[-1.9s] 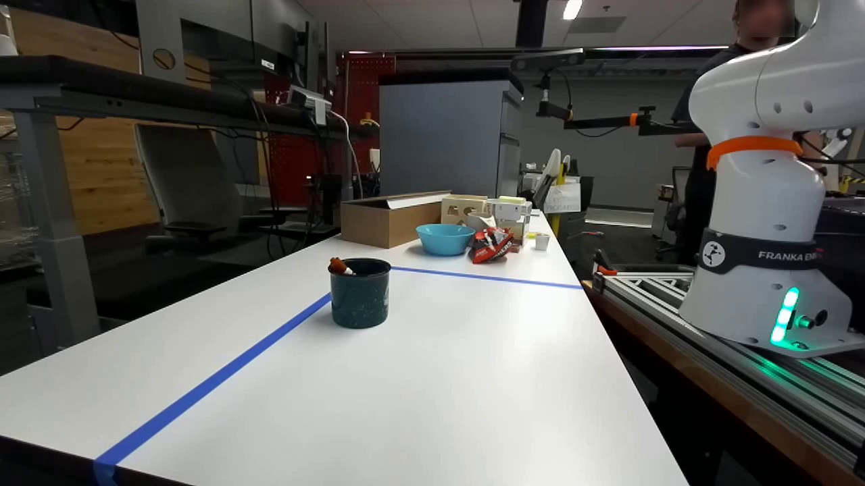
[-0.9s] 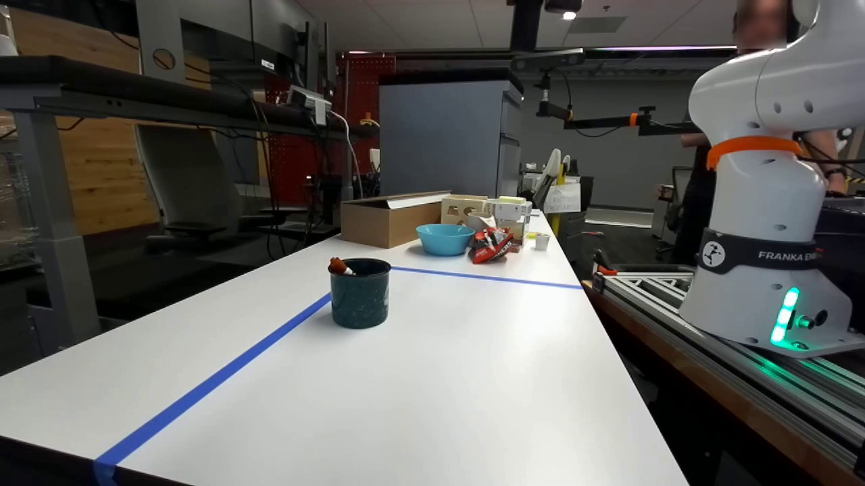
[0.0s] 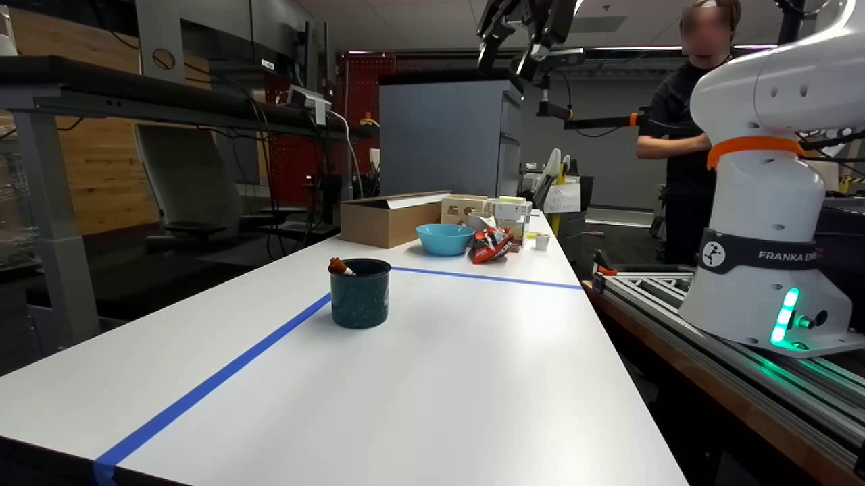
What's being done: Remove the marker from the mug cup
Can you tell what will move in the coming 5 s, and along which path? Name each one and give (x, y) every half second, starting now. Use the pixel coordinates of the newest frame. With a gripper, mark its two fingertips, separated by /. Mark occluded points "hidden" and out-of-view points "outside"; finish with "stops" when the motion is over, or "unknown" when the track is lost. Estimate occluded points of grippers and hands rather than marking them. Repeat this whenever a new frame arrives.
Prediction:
gripper: (482, 73)/(521, 80) (438, 104)/(464, 116) (404, 149)/(428, 163) (362, 162)/(382, 177) (356, 190)/(369, 204) (350, 211)/(360, 226) (344, 232)/(352, 246) (346, 258)/(354, 271) (342, 259)/(349, 273) (339, 263)/(344, 273) (337, 264)/(341, 272)

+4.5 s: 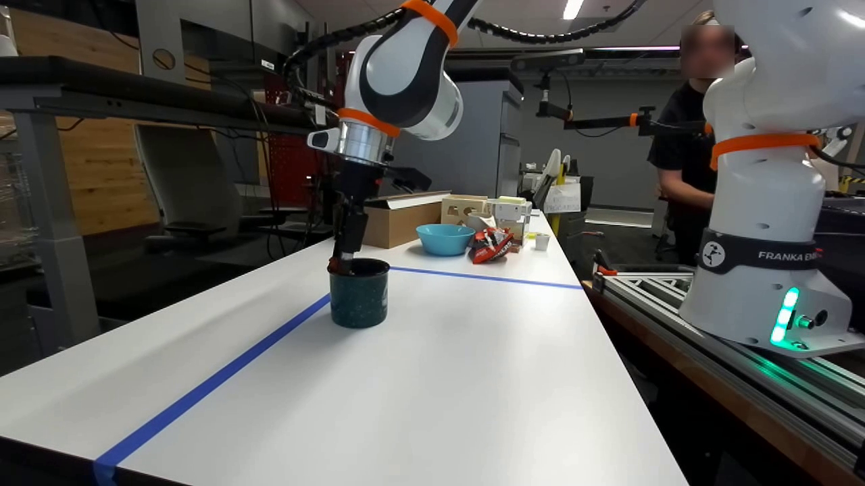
brown Expo marker: (357, 281) (354, 281) (354, 278) (351, 245) (345, 221) (324, 258) (304, 296) (318, 349) (348, 357) (355, 370) (355, 370)
gripper: (338, 263)/(344, 273) (337, 264)/(342, 272) (338, 266)/(339, 269) (337, 252)/(338, 255) (328, 192)/(329, 195) (300, 193)/(302, 196) (274, 275)/(278, 282) (292, 336)/(295, 344) (317, 359)/(321, 367) (308, 346)/(320, 370) (279, 282)/(293, 316)

